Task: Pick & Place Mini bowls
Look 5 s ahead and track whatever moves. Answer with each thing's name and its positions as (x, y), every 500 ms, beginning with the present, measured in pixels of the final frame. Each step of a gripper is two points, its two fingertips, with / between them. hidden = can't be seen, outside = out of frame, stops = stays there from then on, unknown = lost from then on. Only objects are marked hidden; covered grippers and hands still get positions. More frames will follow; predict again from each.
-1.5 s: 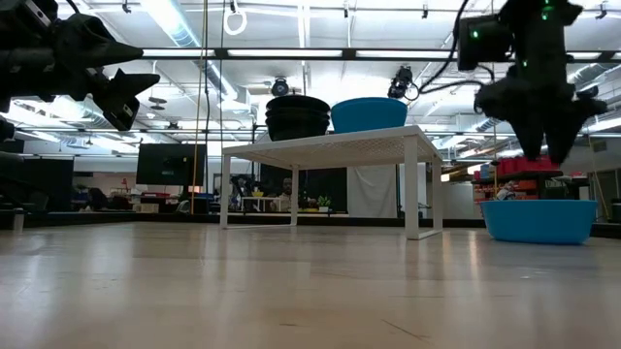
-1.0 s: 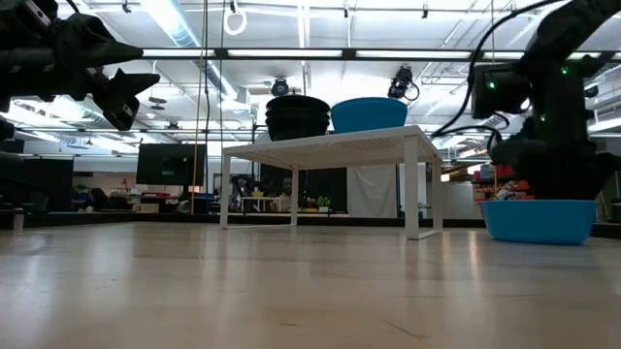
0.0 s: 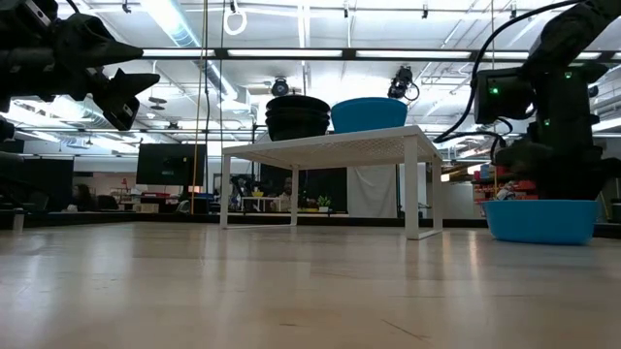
blue plastic bowl: (540, 222) (528, 156) (516, 91) (503, 47) (476, 45) (426, 55) (379, 65) (367, 75) (376, 94) (381, 105) (385, 110)
blue plastic bowl: (369, 118) (369, 118) (369, 118) (369, 118) (369, 118) (369, 118) (369, 118) (370, 118) (374, 118) (380, 119) (385, 120)
robot's right gripper: (568, 229)/(573, 230) (572, 176)/(572, 177) (555, 97)/(555, 97) (517, 65)/(517, 66) (506, 72)/(506, 73) (447, 75)/(447, 75) (393, 84)/(394, 84) (388, 89)/(389, 90) (402, 110)/(403, 110) (399, 114)/(401, 115) (397, 114)/(406, 118)

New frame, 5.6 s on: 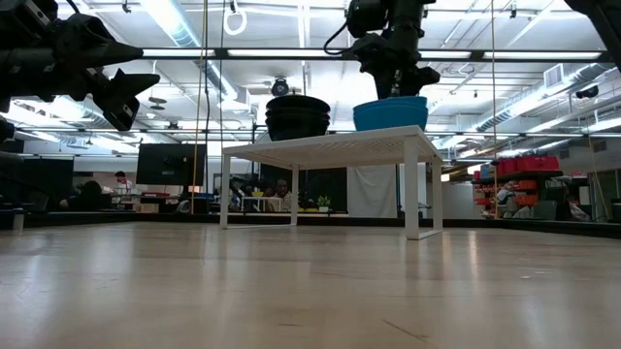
robot's right gripper: (383, 105)/(402, 113) (379, 93)/(399, 103) (377, 105)/(397, 115) (360, 87)/(380, 101) (362, 78)/(375, 92) (372, 63)/(374, 66) (425, 87)/(425, 87) (457, 111)/(457, 112) (469, 129)/(470, 130) (475, 120)/(476, 120) (475, 120)/(476, 121)

